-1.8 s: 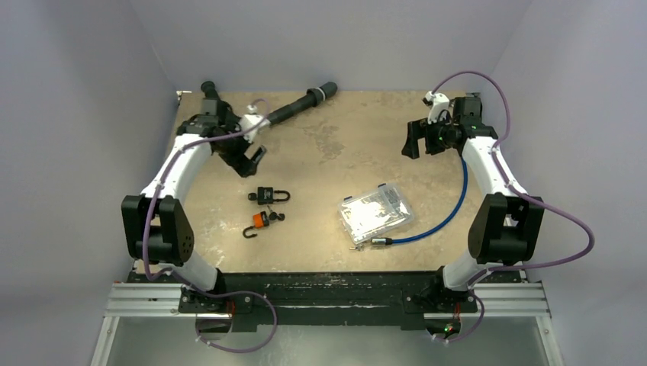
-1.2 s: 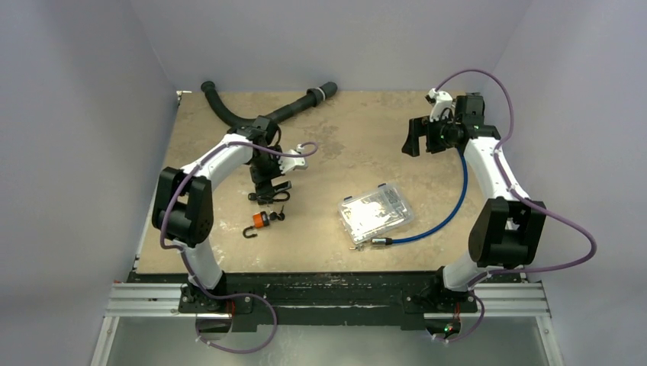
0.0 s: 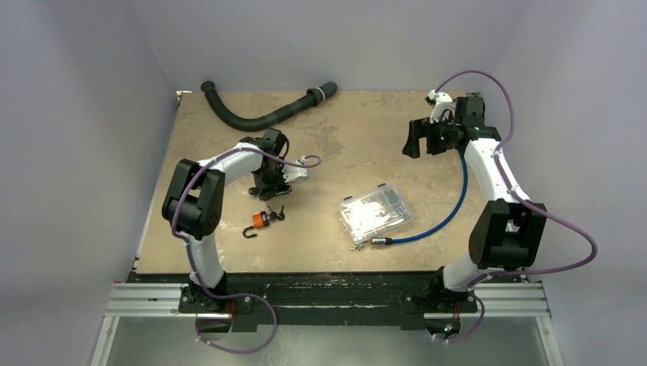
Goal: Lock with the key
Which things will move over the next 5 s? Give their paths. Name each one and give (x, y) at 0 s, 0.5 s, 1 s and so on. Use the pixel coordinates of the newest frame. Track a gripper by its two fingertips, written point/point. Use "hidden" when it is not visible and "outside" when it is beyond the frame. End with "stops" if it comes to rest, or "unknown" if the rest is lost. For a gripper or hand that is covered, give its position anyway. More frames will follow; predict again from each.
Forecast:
black padlock: (274, 190) (282, 161) (291, 121) (298, 111) (305, 104) (309, 105) (310, 107) (311, 108) (318, 108) (326, 114) (331, 136)
black-headed key: (256, 191) (270, 169) (287, 137) (300, 126) (312, 118) (315, 119) hidden hidden hidden hidden hidden
robot's left gripper: (263, 184)/(267, 199) (276, 164)/(286, 176) (284, 127)/(300, 129) (300, 115)/(312, 106) (306, 115)/(316, 103) (309, 119)/(317, 105) (312, 122)/(319, 107) (313, 122)/(320, 107) (307, 121)/(318, 97) (275, 105)/(293, 96) (288, 103)/(297, 132)
robot's right gripper: (403, 150)/(426, 145) (405, 141)/(430, 135) (402, 121)/(425, 120) (353, 123)/(373, 122) (316, 111)/(338, 111) (308, 112)/(328, 112) (305, 116)/(323, 117) (306, 118)/(314, 118) (310, 117)/(318, 117) (330, 121)/(336, 119) (337, 151)/(340, 144)

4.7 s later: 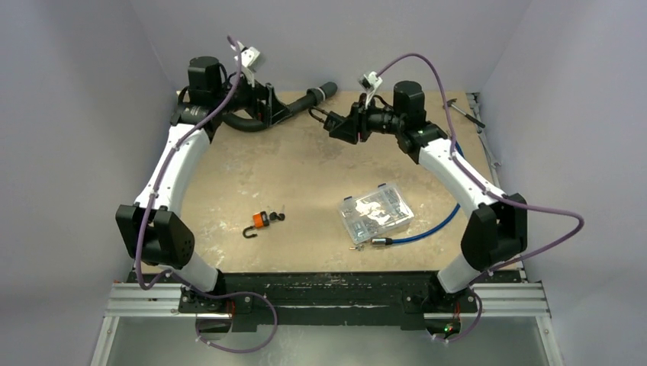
black padlock: (328, 119) (335, 150) (337, 156) (338, 161) (336, 160) (331, 156) (334, 148) (336, 150) (340, 145) stops
robot's left gripper: (275, 95)/(292, 110) (307, 130)/(305, 162) (323, 152)/(318, 173) (328, 161)/(327, 165) (329, 162)/(329, 164) (322, 160)/(322, 162) (327, 150)/(327, 152) (329, 154)/(329, 156) (335, 151)/(335, 153) (338, 149)/(338, 151) (340, 155)/(340, 156)
robot's right gripper: (330, 132)/(335, 127) (342, 162)/(345, 155) (343, 167)/(345, 160) (342, 171)/(344, 163) (341, 173)/(344, 161) (346, 164)/(354, 138) (346, 168)/(351, 140) (344, 162)/(348, 136) (344, 160)/(347, 142) (345, 159)/(346, 146) (345, 165)/(345, 156)

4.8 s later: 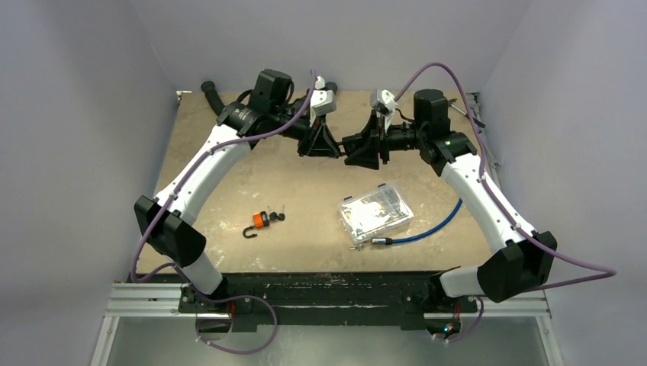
black padlock: (345, 146) (345, 148) (345, 146) (349, 122) (349, 115) (350, 125) (347, 131) (346, 132) (341, 140) (340, 143) (342, 146)
robot's left gripper: (341, 153)/(341, 154) (340, 157)/(340, 158) (339, 156)/(339, 157) (327, 108)/(328, 120) (327, 108)/(329, 123) (339, 124)/(339, 137) (339, 137)/(340, 147) (341, 140)/(341, 147) (336, 148)/(336, 150) (331, 151)/(331, 153) (334, 154)/(335, 156)
robot's right gripper: (344, 162)/(345, 151) (345, 167)/(345, 158) (344, 167)/(344, 159) (348, 135)/(349, 130) (349, 126)/(349, 121) (348, 137)/(349, 131) (346, 143)/(346, 137) (345, 143)/(346, 137) (348, 151)/(348, 137) (351, 164)/(351, 147) (349, 167)/(349, 152)

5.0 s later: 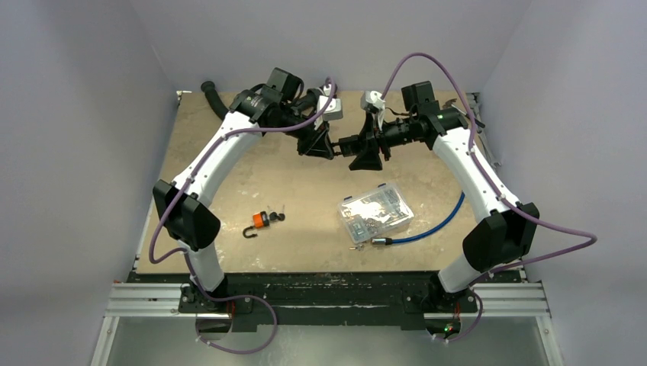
black padlock: (343, 147) (345, 148) (346, 149) (346, 145) (350, 126) (354, 110) (354, 112) (352, 114) stops
robot's left gripper: (335, 155)/(335, 156) (338, 156)/(338, 157) (339, 157)/(339, 158) (340, 152)/(340, 156) (320, 106)/(324, 121) (327, 97)/(329, 108) (341, 110)/(341, 115) (342, 113)/(342, 114) stops
robot's right gripper: (349, 167)/(349, 152) (346, 164)/(346, 152) (345, 164)/(346, 153) (345, 157)/(346, 150) (355, 123)/(356, 119) (355, 120)/(355, 116) (353, 123)/(353, 119) (352, 126)/(351, 121) (348, 128)/(347, 123) stops

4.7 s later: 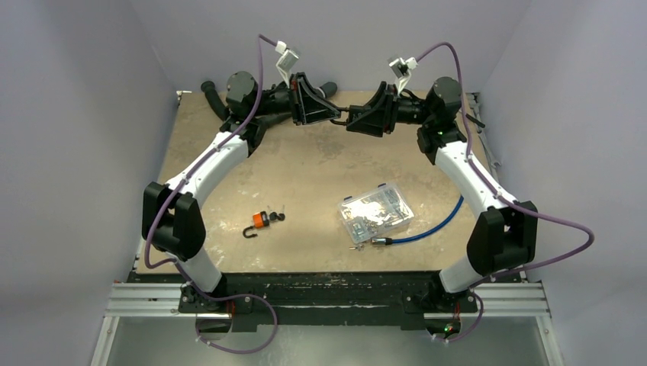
black padlock: (350, 116) (350, 116) (350, 115) (350, 113) (350, 110) (350, 106) (348, 111) (346, 112) (346, 121) (346, 126) (347, 130)
robot's right gripper: (345, 128)/(344, 123) (344, 128)/(344, 123) (344, 127)/(343, 122) (343, 126)/(342, 120) (342, 123)/(341, 117) (341, 119)/(340, 113) (342, 125)/(341, 119) (340, 126)/(339, 120) (343, 140)/(343, 125) (351, 134)/(352, 117) (349, 146)/(348, 140)

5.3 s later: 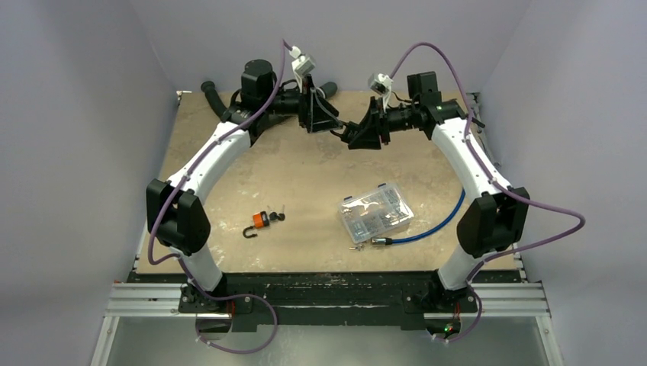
black padlock: (347, 130) (351, 105) (341, 95) (337, 95) (334, 98) (331, 100) (327, 99) (325, 99) (325, 98) (321, 94) (311, 83)
robot's left gripper: (339, 114)/(343, 124) (309, 83)/(325, 84) (323, 91)/(338, 87) (335, 98)/(349, 94) (338, 97)/(345, 93) (335, 101)/(342, 98) (328, 98)/(335, 95) (327, 97)/(335, 94) (327, 97)/(334, 93) (326, 96)/(334, 91) (321, 89)/(329, 83)
robot's right gripper: (348, 146)/(348, 139) (346, 120)/(350, 115) (332, 106)/(340, 102) (326, 106)/(334, 101) (326, 106)/(335, 100) (317, 116)/(336, 99) (332, 128)/(342, 118) (333, 120)/(340, 113) (331, 122)/(333, 119) (333, 120)/(333, 120) (336, 132)/(336, 132)

